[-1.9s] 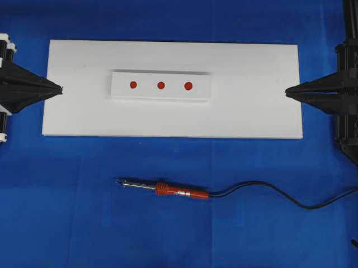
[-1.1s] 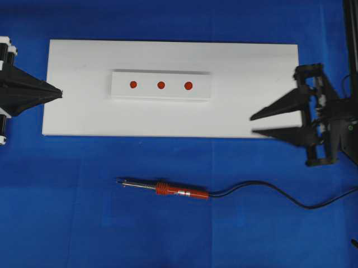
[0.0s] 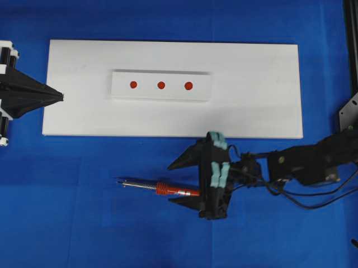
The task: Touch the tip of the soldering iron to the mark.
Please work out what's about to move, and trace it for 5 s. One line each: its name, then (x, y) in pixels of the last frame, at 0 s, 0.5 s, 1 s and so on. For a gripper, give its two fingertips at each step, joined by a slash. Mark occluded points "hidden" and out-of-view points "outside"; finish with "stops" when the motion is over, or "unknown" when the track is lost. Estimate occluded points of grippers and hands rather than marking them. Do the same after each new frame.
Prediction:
red-handled soldering iron: (163, 189) (163, 189) (164, 187) (166, 184) (177, 177) (175, 144) (179, 88) (182, 57) (186, 60) (190, 64) (189, 70)
robot's right gripper: (171, 203)/(173, 169) (172, 201)/(176, 175) (175, 190)/(175, 185) (178, 189)/(178, 185) (192, 182)/(191, 177) (188, 148)/(188, 142) (192, 72)/(192, 67) (199, 68)/(200, 63) (204, 70)/(205, 65) (204, 70)/(205, 65) (201, 76)/(202, 71)

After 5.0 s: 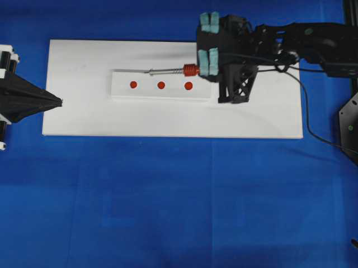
red-handled soldering iron: (190, 70) (177, 79) (176, 80) (175, 81) (175, 82) (174, 82) (176, 75) (178, 67) (192, 65) (211, 67) (217, 69)
robot's right gripper: (202, 75)/(202, 70) (190, 83)/(191, 79) (187, 84)/(188, 80) (189, 85)/(189, 80) (187, 86)/(187, 81) (188, 86)/(189, 82) (188, 82)/(189, 77) (191, 69)/(191, 64) (200, 71)/(200, 66) (229, 74)/(230, 69) (230, 74)/(230, 69)

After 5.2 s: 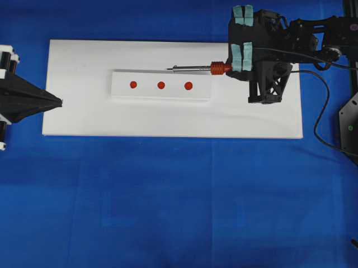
red-handled soldering iron: (217, 69) (212, 73) (205, 84) (204, 84) (204, 85) (204, 85) (205, 79) (209, 65) (217, 60) (236, 63) (245, 64)
robot's right gripper: (230, 74)/(230, 69) (224, 79)/(225, 74) (218, 88)/(218, 84) (218, 90)/(218, 86) (218, 90)/(218, 86) (218, 90)/(219, 86) (219, 89)/(219, 84) (223, 67)/(223, 62) (223, 65)/(224, 60) (246, 69)/(246, 64) (259, 71)/(260, 66)

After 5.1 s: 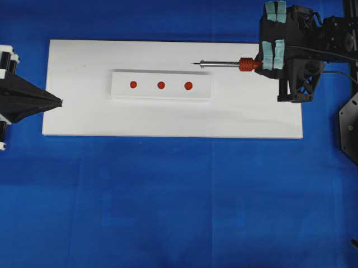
red-handled soldering iron: (246, 65) (246, 68) (241, 77) (233, 85) (231, 87) (231, 87) (231, 86) (231, 86) (238, 65) (240, 87) (240, 125)
robot's right gripper: (259, 71)/(260, 66) (259, 71)/(260, 66) (254, 83)/(254, 78) (245, 92)/(246, 87) (244, 93)/(245, 88) (246, 93)/(247, 88) (246, 92)/(247, 88) (245, 91)/(246, 87) (250, 71)/(250, 66) (253, 69)/(254, 64) (255, 134)/(256, 129)

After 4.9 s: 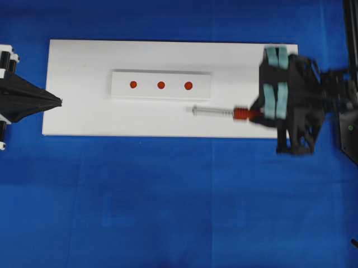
red-handled soldering iron: (241, 113) (236, 168) (195, 164) (173, 172) (151, 180) (147, 187) (148, 186) stops
robot's left gripper: (58, 100)/(58, 104) (58, 100)/(57, 103) (55, 99)/(55, 102) (51, 100)/(51, 103) stops
robot's right gripper: (254, 120)/(255, 114) (255, 172)/(256, 167) (216, 167)/(217, 161) (178, 169)/(179, 164) (165, 182)/(165, 176) (159, 191)/(159, 186) (158, 188)/(159, 183) (158, 201)/(163, 165) (159, 198)/(164, 159) (160, 181)/(166, 141) (156, 96)/(167, 57)

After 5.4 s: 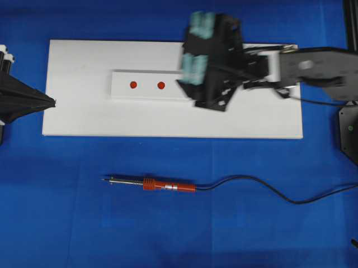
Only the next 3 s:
robot's right gripper: (177, 82)/(189, 43) (253, 81)/(264, 40) (289, 98)/(297, 62) (291, 103)/(297, 67) stops

